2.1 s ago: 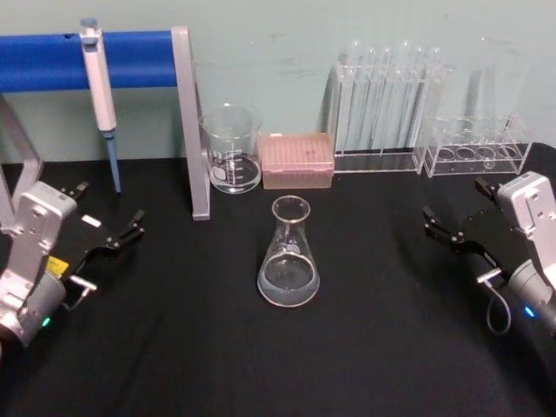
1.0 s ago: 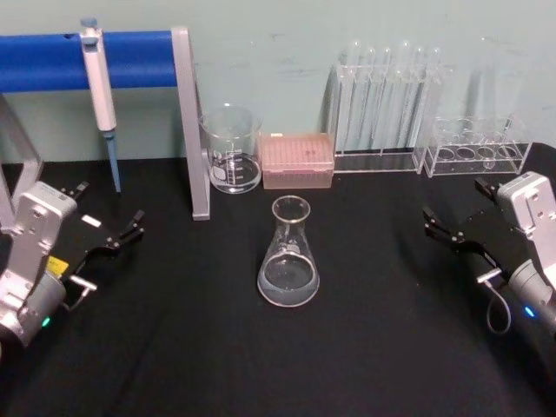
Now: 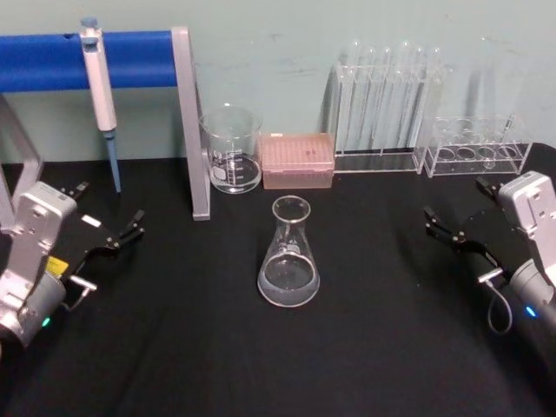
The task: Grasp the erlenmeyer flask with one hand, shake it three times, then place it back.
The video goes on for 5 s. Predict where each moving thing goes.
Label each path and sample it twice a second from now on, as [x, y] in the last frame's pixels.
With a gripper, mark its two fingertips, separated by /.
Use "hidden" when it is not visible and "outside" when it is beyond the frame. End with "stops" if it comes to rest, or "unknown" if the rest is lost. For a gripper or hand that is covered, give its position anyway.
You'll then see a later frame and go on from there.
robot's right gripper: [433, 212]/[483, 184] [428, 227]/[475, 199] [389, 250]/[428, 217] [334, 260]/[370, 221] [302, 254]/[337, 215] [280, 246]/[315, 208] [267, 239]/[303, 201] [261, 236]/[296, 198] [262, 235]/[297, 198] [266, 230]/[292, 203] [271, 225]/[287, 208]

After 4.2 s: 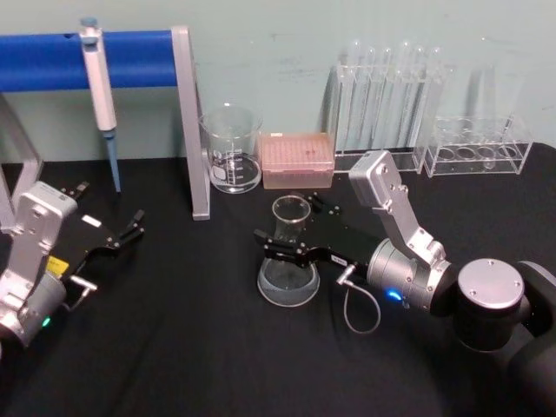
glass erlenmeyer flask: [288, 256] [292, 250] [295, 244] [302, 233] [327, 202] [342, 187] [349, 183] [354, 182] [341, 192] [305, 223] [282, 252]
robot's right gripper: [262, 235]/[296, 199] [269, 226]/[288, 206] [271, 224]/[287, 207] [283, 201]/[300, 185] [309, 164]/[328, 147] [329, 146]/[350, 129] [337, 144]/[358, 128] [338, 147]/[359, 131] [323, 157]/[343, 141] [282, 187]/[301, 168] [247, 228]/[263, 204]

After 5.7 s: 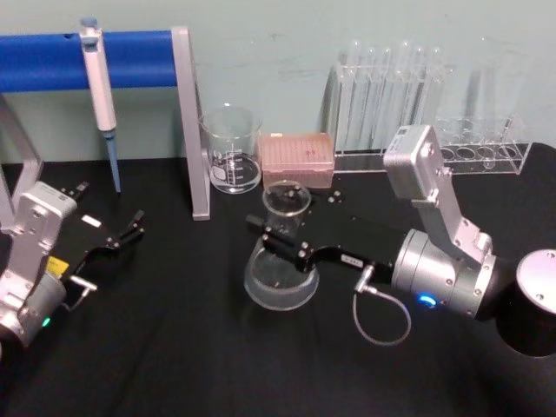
glass erlenmeyer flask: [282, 251] [322, 208] [353, 186] [367, 183] [333, 214] [300, 245] [280, 271] [285, 267] [315, 234] [350, 209] [374, 191]
robot's right gripper: [258, 218]/[274, 195] [301, 172]/[320, 154] [336, 151]/[356, 136] [351, 148]/[371, 134] [330, 161]/[349, 145] [275, 209]/[292, 187] [248, 248]/[262, 222] [251, 246]/[265, 220] [298, 191]/[316, 171] [343, 162]/[362, 146] [364, 154]/[384, 139]

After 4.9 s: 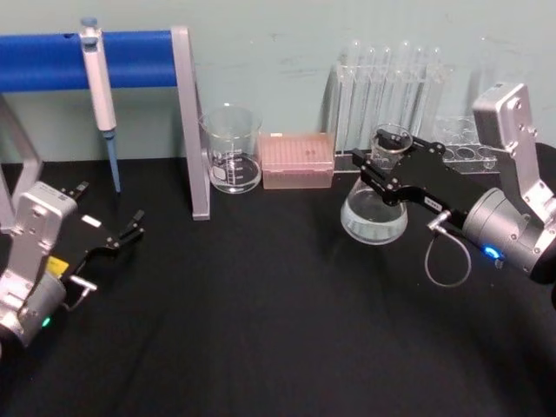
glass erlenmeyer flask: [378, 189] [358, 198] [338, 206] [317, 223] [304, 243] [298, 258] [296, 269] [295, 274] [296, 277] stops
robot's right gripper: [362, 154]/[382, 139] [360, 154]/[381, 139] [327, 165]/[347, 148] [291, 189]/[309, 170] [282, 211]/[299, 192] [276, 228]/[292, 208] [274, 240]/[290, 221] [274, 243]/[289, 225] [275, 247]/[290, 228] [275, 250]/[290, 232] [274, 252]/[289, 234]

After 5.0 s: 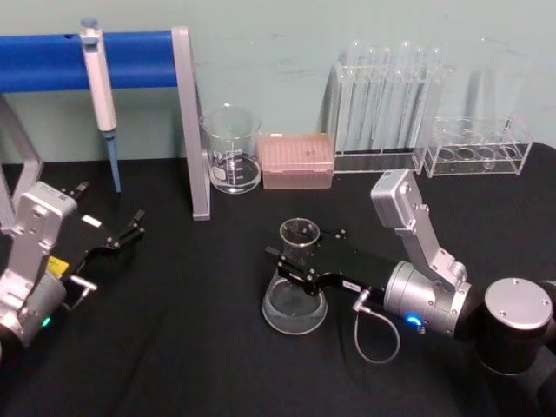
robot's right gripper: [274, 252]/[289, 234] [275, 255]/[291, 235] [267, 264]/[299, 226] [267, 265]/[300, 225] [288, 276]/[319, 234] [321, 280]/[351, 236] [354, 252]/[391, 216] [383, 210]/[431, 188] [383, 221]/[432, 203] stops

